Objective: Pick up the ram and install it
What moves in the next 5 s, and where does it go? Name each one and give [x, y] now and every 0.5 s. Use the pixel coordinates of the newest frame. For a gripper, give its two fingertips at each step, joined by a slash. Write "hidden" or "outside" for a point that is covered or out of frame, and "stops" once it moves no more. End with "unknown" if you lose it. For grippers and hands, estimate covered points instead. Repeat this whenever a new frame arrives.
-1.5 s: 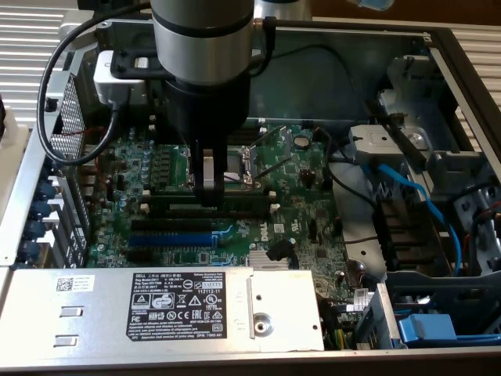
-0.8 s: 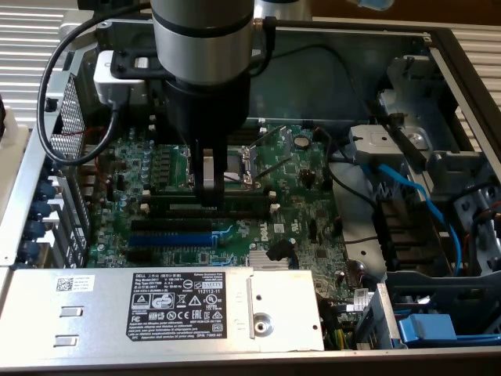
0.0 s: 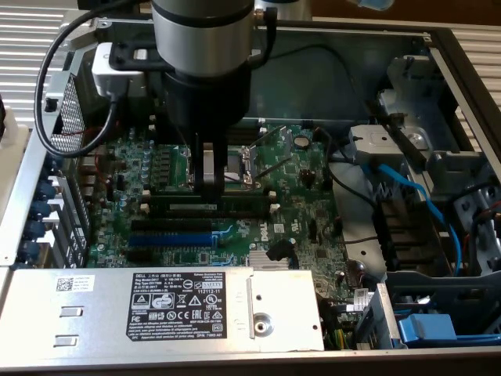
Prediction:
gripper: [213, 187]/[213, 199] [213, 182]/[213, 194] [213, 180]/[213, 193] [213, 180]/[213, 193] [213, 180]/[213, 193] [213, 181]/[213, 192] [213, 186]/[213, 187] stops

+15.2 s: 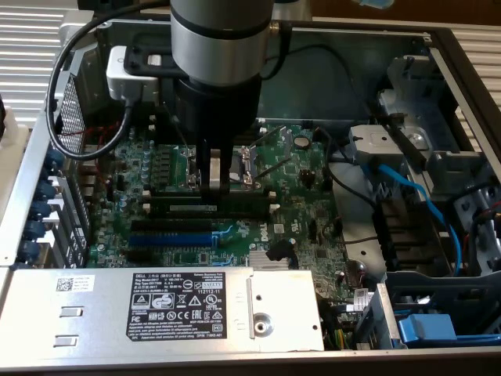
gripper: [212, 198]/[212, 198] [212, 198]/[212, 198] [212, 198]/[212, 198] [212, 198]/[212, 199] [212, 199]/[212, 199] [212, 199]/[212, 200] [212, 199]/[212, 200] [212, 199]/[212, 200] [212, 198]/[212, 199] [212, 194]/[212, 195] [212, 187]/[212, 187]

